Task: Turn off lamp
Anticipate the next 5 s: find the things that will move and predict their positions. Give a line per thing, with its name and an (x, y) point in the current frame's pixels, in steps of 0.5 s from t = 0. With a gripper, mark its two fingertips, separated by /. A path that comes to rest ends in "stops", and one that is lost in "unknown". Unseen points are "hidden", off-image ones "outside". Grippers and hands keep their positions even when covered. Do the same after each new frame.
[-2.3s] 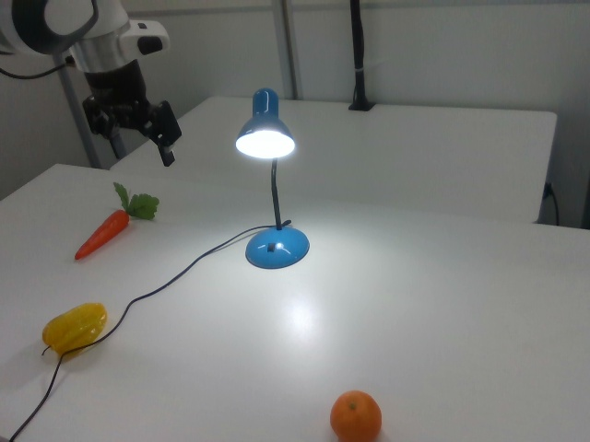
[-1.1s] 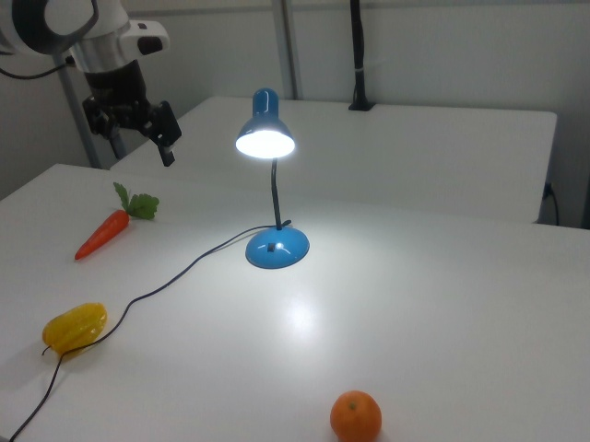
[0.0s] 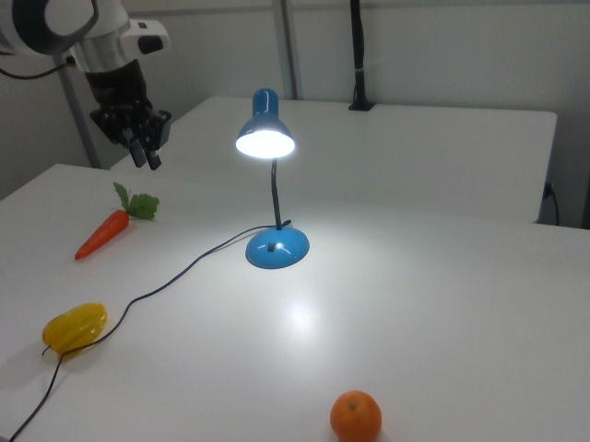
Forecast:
gripper: (169, 166)/(156, 164) (159, 162)/(159, 162) (157, 164)/(157, 163) (162, 182)/(162, 182) (184, 215)/(184, 215) (207, 231)/(206, 231) (230, 237)/(230, 237) (255, 239)/(255, 239) (271, 243)/(271, 243) (280, 249)/(280, 249) (284, 248)/(284, 248)

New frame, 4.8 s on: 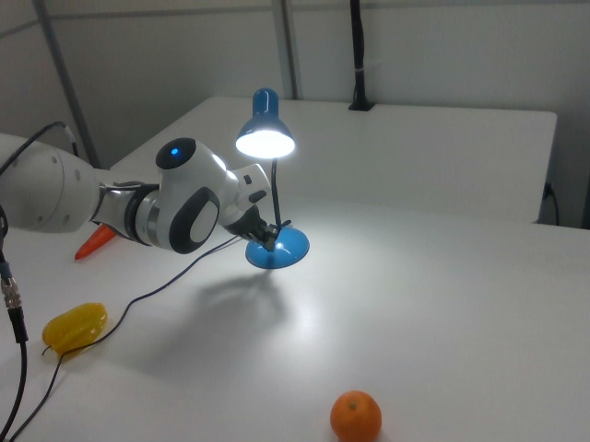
gripper: (283, 246)/(282, 246) (286, 248)/(286, 248) (286, 248)/(286, 248) (286, 248)/(286, 248) (286, 250)/(286, 250) (286, 251)/(286, 250) (278, 265)/(278, 264) (249, 260)/(245, 259) (226, 233)/(192, 226) (183, 191)/(148, 178) (166, 177)/(131, 165)

